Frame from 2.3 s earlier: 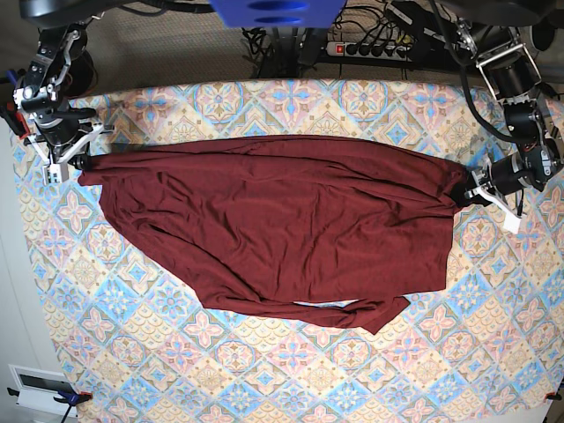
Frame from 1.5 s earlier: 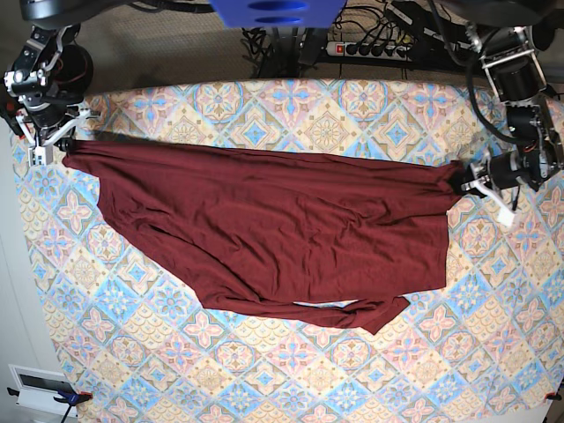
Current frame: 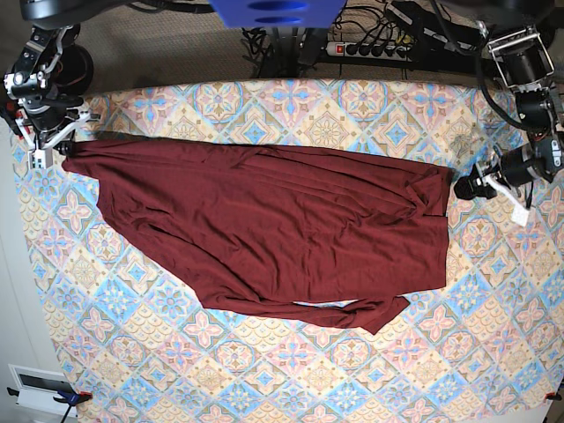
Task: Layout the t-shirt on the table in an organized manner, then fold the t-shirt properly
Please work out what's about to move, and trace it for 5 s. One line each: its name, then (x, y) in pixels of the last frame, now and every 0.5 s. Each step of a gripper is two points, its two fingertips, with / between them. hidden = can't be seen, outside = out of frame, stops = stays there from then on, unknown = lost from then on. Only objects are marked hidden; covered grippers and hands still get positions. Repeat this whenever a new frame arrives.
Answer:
robot's left gripper: (469, 194)/(457, 197) (436, 180)/(424, 183) (420, 181)/(407, 184) (414, 179)/(413, 180) (450, 163)/(449, 163) (437, 176)/(436, 177) stops
robot's right gripper: (71, 146)/(70, 146) (71, 146)/(70, 146) (71, 146)/(70, 146) (71, 146)/(70, 146) (76, 128)/(76, 128) (76, 141)/(76, 141) (79, 147)/(70, 147) (76, 177)/(68, 175) (112, 137)/(102, 139) (136, 133)/(124, 140) (138, 150)/(127, 159)

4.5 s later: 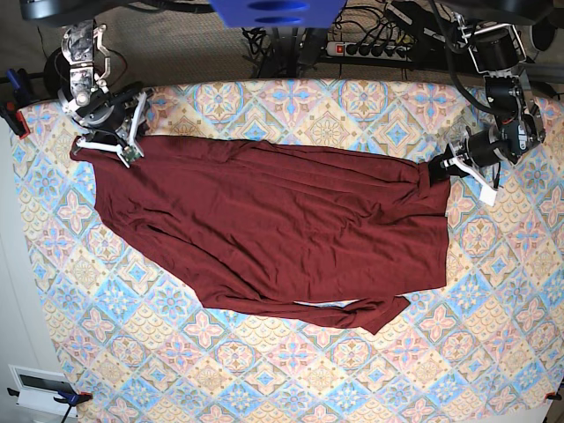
robot's left gripper: (434, 175)/(432, 175) (434, 175)/(432, 175) (434, 175)/(432, 175) (434, 175)/(432, 175) (434, 175)/(432, 175) (434, 165)/(429, 166) (420, 155)/(410, 158) (408, 178)/(407, 178) (426, 213)/(425, 213) (432, 206)/(419, 210) (435, 174)/(423, 180)
robot's right gripper: (136, 133)/(124, 140) (138, 150)/(127, 159) (134, 153)/(132, 154) (118, 169)/(116, 170) (131, 198)/(128, 201) (127, 184)/(116, 195) (119, 180)/(109, 190) stops

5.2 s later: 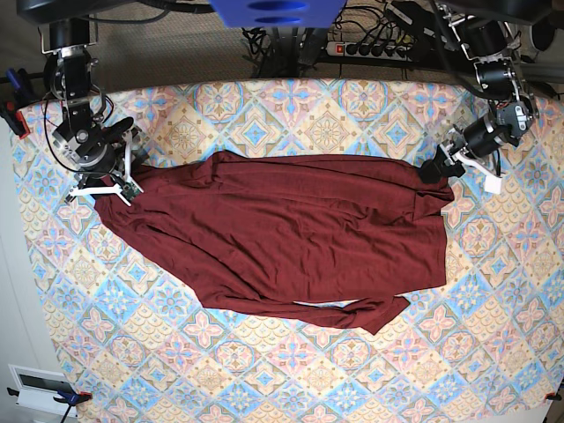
robot's left gripper: (434, 174)/(422, 182) (418, 180)/(406, 189) (379, 190)/(373, 194) (390, 193)/(389, 194) (395, 192)/(394, 192) (395, 193)/(394, 193) (395, 193)/(394, 193) (404, 190)/(402, 190) (415, 184)/(414, 185) stops
robot's right gripper: (120, 179)/(109, 189) (120, 179)/(109, 189) (126, 185)/(116, 195) (94, 185)/(82, 193) (98, 155)/(85, 163) (135, 136)/(124, 146) (122, 154)/(110, 163) (98, 167)/(86, 175) (88, 186)/(76, 194) (117, 161)/(102, 173) (119, 164)/(103, 178)

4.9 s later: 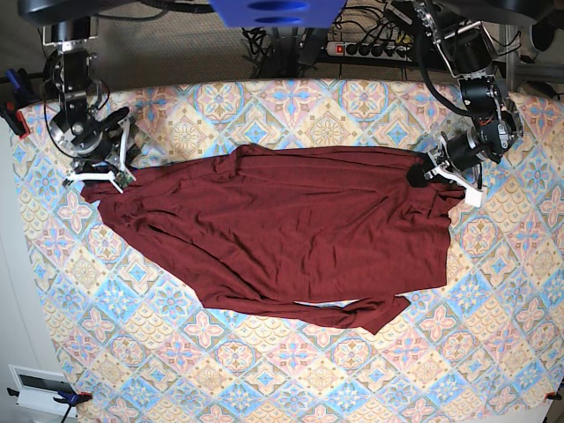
maroon long-sleeved t-shirt: (289, 226) (290, 226) (290, 226) (289, 226) (293, 204) (297, 184) (297, 181) (297, 180) (297, 177) (295, 177) (289, 179)
robot's left gripper: (415, 184)/(414, 185) (415, 184)/(414, 185) (415, 184)/(414, 185) (424, 183)/(423, 184) (435, 161)/(434, 162) (455, 134)/(454, 135) (455, 129)/(454, 130) (455, 126)/(451, 130) (456, 123)/(451, 130) (471, 136)/(464, 142) (514, 171)/(507, 176)
robot's right gripper: (121, 161)/(105, 175) (129, 176)/(114, 191) (126, 178)/(122, 183) (117, 157)/(116, 159) (122, 119)/(121, 121) (128, 104)/(127, 106) (130, 92)/(129, 94) (127, 89)/(125, 94) (123, 88)/(118, 96) (104, 106)/(99, 113) (79, 140)/(72, 146)

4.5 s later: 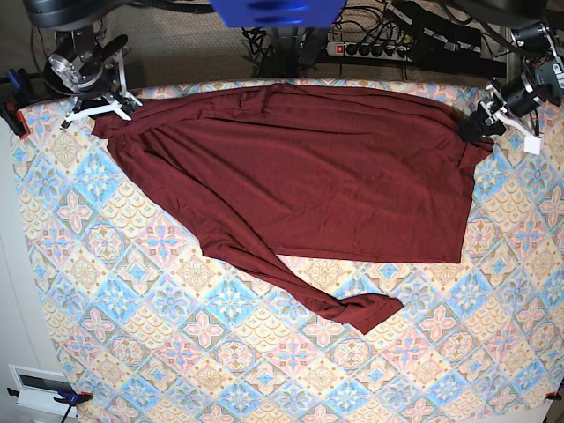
maroon long-sleeved t-shirt: (295, 177) (289, 179) (284, 181) stops
robot's left gripper: (471, 136)/(464, 142) (514, 171)/(507, 176) (492, 179)/(484, 185) (450, 197)/(441, 203) (441, 198)/(432, 202) (441, 197)/(432, 201) (441, 197)/(432, 202) (443, 212)/(433, 216) (467, 224)/(457, 231) (446, 245)/(435, 251) (405, 248)/(393, 251)
robot's right gripper: (104, 106)/(99, 113) (79, 140)/(72, 146) (61, 114)/(55, 121) (77, 125)/(71, 131) (99, 162)/(93, 168) (77, 152)/(70, 157) (84, 129)/(78, 134) (80, 101)/(74, 106) (67, 123)/(60, 128) (84, 144)/(78, 150) (87, 159)/(80, 164)

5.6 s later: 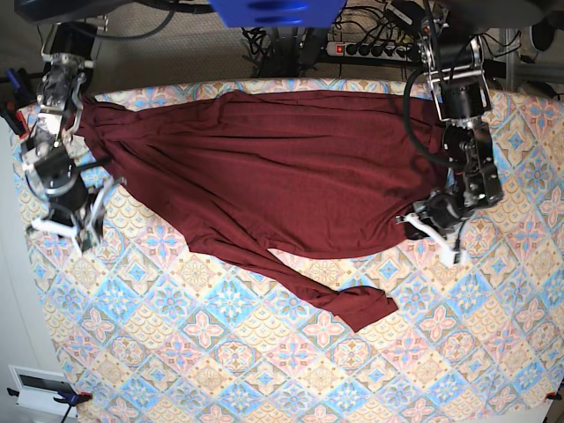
maroon long-sleeved t-shirt: (279, 177) (279, 173) (282, 170) (281, 170) (274, 172) (268, 177) (271, 170) (274, 164) (276, 158) stops
robot's left gripper: (410, 239)/(408, 239) (453, 242)/(452, 243) (468, 235)/(467, 236) (467, 235)/(466, 235) (465, 234)/(464, 235) (466, 236)/(465, 237) (481, 209)/(480, 210) (447, 179)/(445, 180) (430, 173)/(426, 174) (479, 182)/(471, 189) (475, 181)/(467, 188)
robot's right gripper: (95, 230)/(86, 234) (139, 224)/(132, 228) (182, 210)/(171, 220) (189, 209)/(181, 217) (139, 220)/(138, 221) (135, 228)/(134, 229) (128, 187)/(128, 187) (104, 162)/(103, 163) (105, 154)/(105, 154) (168, 194)/(159, 204) (224, 206)/(214, 221)

